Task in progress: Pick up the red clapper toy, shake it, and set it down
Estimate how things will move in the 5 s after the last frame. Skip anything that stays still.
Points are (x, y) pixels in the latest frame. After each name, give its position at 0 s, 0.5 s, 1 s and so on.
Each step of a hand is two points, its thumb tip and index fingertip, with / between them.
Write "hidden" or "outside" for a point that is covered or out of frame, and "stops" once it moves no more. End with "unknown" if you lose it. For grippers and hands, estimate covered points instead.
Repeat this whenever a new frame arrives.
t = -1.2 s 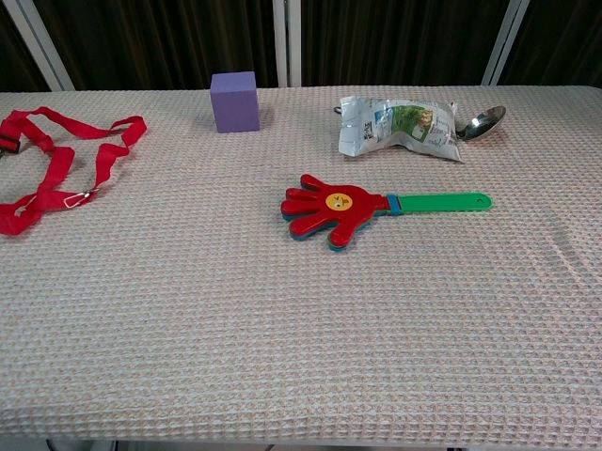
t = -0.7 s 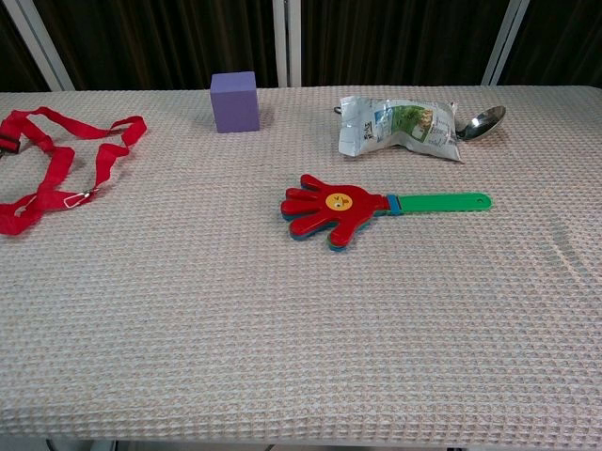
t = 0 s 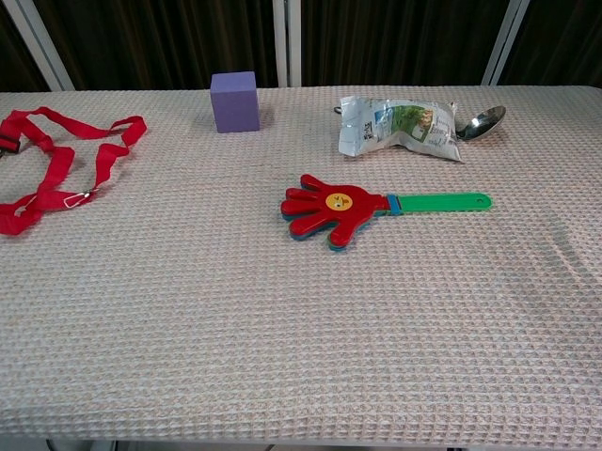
red hand-shaped clapper toy with green handle: (373, 209) (373, 209) (373, 209) (373, 209) (373, 209) (372, 207) (370, 196) (363, 171) (364, 115) (404, 52) (429, 18)
five-fingered robot hand: outside (502, 188)/(451, 102) (423, 216)/(384, 145) (386, 223)/(357, 168) (382, 218)/(363, 183) (380, 216)/(369, 192) (381, 201)/(374, 180) (377, 176)/(372, 156) (378, 131)/(378, 107) (401, 75)/(401, 49) (421, 39)/(422, 9)

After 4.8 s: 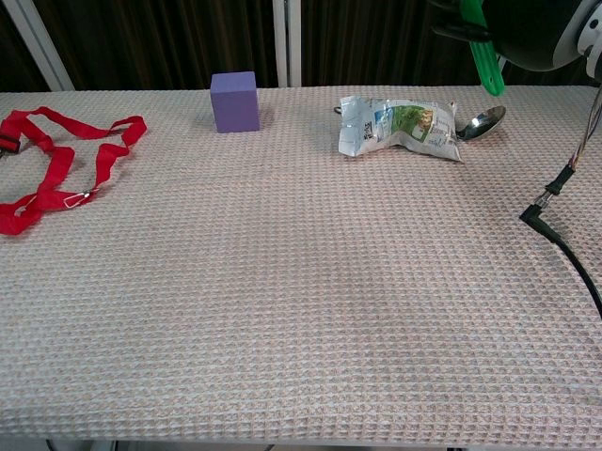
red hand-shaped clapper toy with green handle: (461, 5) (381, 38) (421, 115) (483, 10) (496, 6) (423, 12) (420, 16) (542, 3) (540, 5) (348, 103) (320, 186)
five-fingered robot hand: (434, 28)/(428, 0) (403, 55)/(412, 23) (438, 114)/(429, 88) (438, 16)/(427, 3) outside (437, 34)/(444, 3) (435, 35)/(441, 3) outside (494, 2)/(499, 0) (369, 114)/(364, 84) (333, 187)/(328, 138)

